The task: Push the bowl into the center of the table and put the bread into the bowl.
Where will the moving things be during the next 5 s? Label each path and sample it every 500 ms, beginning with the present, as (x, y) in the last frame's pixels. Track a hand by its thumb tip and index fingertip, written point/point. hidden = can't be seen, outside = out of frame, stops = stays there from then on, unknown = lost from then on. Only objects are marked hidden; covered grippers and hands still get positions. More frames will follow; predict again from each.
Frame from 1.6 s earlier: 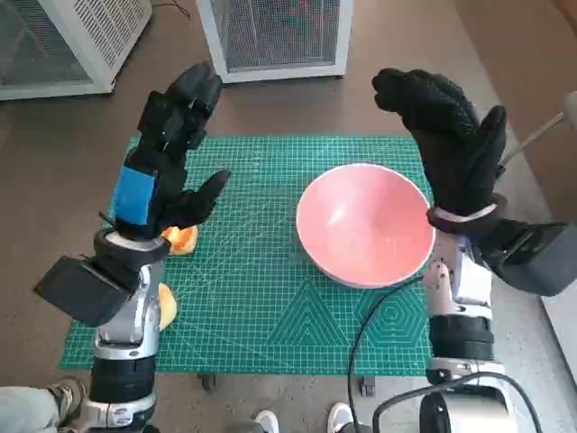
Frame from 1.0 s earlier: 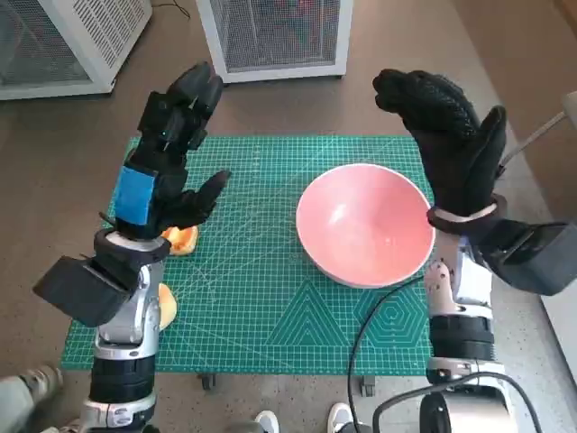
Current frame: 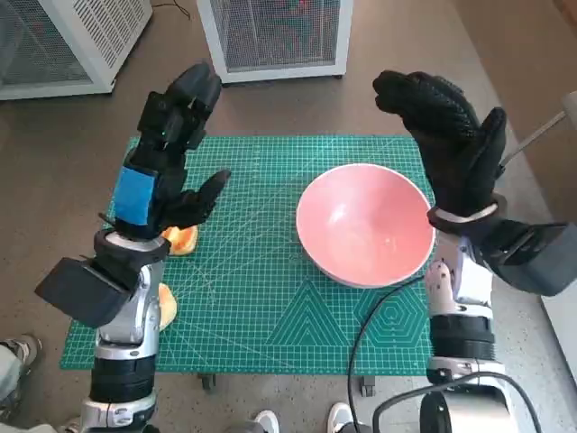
pink bowl: (365, 226) (365, 226) (365, 226) (365, 226) (362, 227) (358, 228) (353, 230) (329, 233) (306, 235) (296, 237) (291, 238)
left robot hand: (227, 172)/(217, 78) (227, 175)/(217, 81) (226, 177)/(218, 83) (226, 177)/(219, 84) (226, 179)/(218, 86) (224, 181)/(217, 88) (223, 183)/(215, 91) (217, 186)/(209, 94) (211, 190)/(202, 98) (207, 191)/(197, 100) (204, 191)/(194, 101)
right robot hand: (499, 111)/(379, 82) (534, 108)/(426, 82) (557, 110)/(465, 87) (539, 129)/(469, 116) (513, 146)/(457, 139) (481, 161)/(433, 158) (450, 176)/(410, 177) (420, 169)/(381, 171) (397, 160)/(358, 163) (389, 155)/(350, 159) (390, 152)/(352, 155)

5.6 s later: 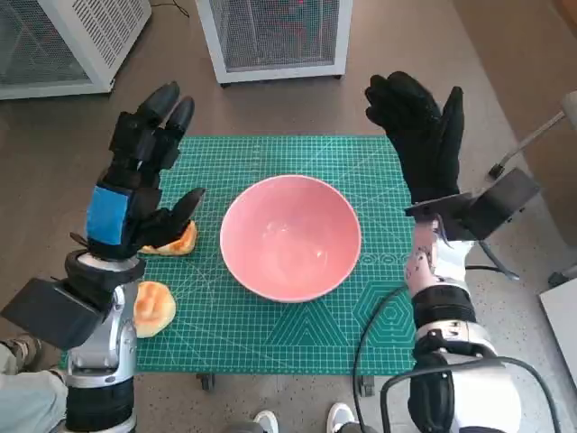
left robot hand: (201, 190)/(190, 100) (183, 210)/(176, 110) (165, 229)/(161, 119) (147, 248)/(147, 129) (137, 255)/(154, 157) (155, 250)/(169, 170) (162, 250)/(180, 186) (162, 255)/(184, 202) (165, 251)/(183, 208) (167, 238)/(181, 199) (168, 213)/(188, 169)
right robot hand: (457, 89)/(393, 76) (493, 104)/(397, 81) (528, 119)/(401, 85) (563, 134)/(406, 90) (563, 133)/(406, 90) (559, 134)/(404, 92) (563, 136)/(407, 93) (573, 143)/(414, 97) (575, 146)/(418, 98) stops

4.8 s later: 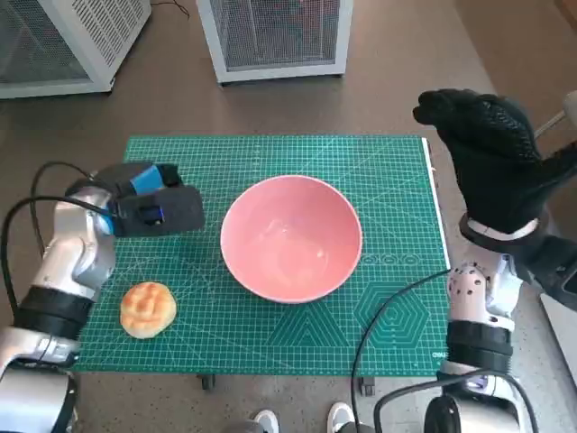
oblong bread: hidden (177, 174) (238, 199) (283, 225) (293, 239) (292, 251) (284, 264) (286, 260) (288, 256) stops
left robot hand: (166, 225)/(180, 183) (171, 197)/(199, 149) (225, 216)/(265, 173) (264, 237)/(312, 201) (272, 251)/(323, 215) (265, 264)/(321, 206) (246, 283)/(300, 193) (205, 313)/(252, 214) (164, 343)/(204, 235) (135, 366)/(169, 252) (148, 355)/(180, 251)
right robot hand: (575, 147)/(422, 98) (575, 147)/(423, 97) (575, 148)/(424, 100) (575, 150)/(428, 101) (575, 153)/(431, 104) (575, 157)/(430, 107) (575, 160)/(427, 110) (575, 164)/(425, 115) (574, 168)/(423, 120) stops

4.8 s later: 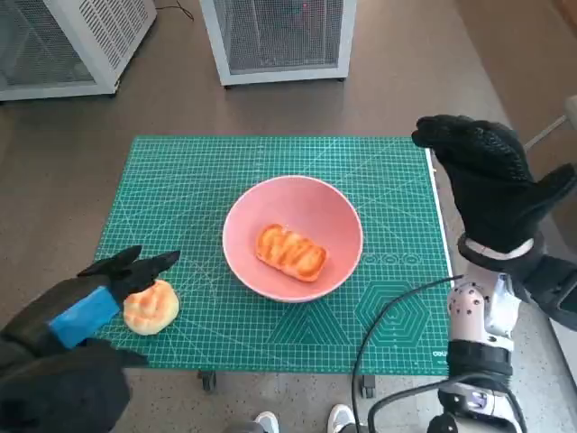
round bread bun: (149, 309) (149, 309) (149, 309) (150, 309) (148, 308) (151, 286) (158, 250) (210, 221) (281, 205) (298, 206) (305, 217)
left robot hand: (146, 361)/(179, 254) (151, 347)/(183, 247) (153, 341)/(182, 255) (157, 333)/(177, 273) (156, 329)/(174, 287) (157, 304)/(176, 267) (161, 265)/(178, 230) (207, 235)/(232, 206) (275, 216)/(307, 198) (289, 219)/(327, 196) (288, 225)/(329, 176)
right robot hand: (572, 170)/(420, 124) (575, 168)/(425, 124) (575, 168)/(428, 123) (575, 168)/(430, 121) (575, 168)/(431, 121) (575, 168)/(430, 122) (575, 169)/(430, 124) (575, 170)/(429, 126) (575, 174)/(432, 128) (575, 180)/(435, 134) (575, 181)/(435, 135)

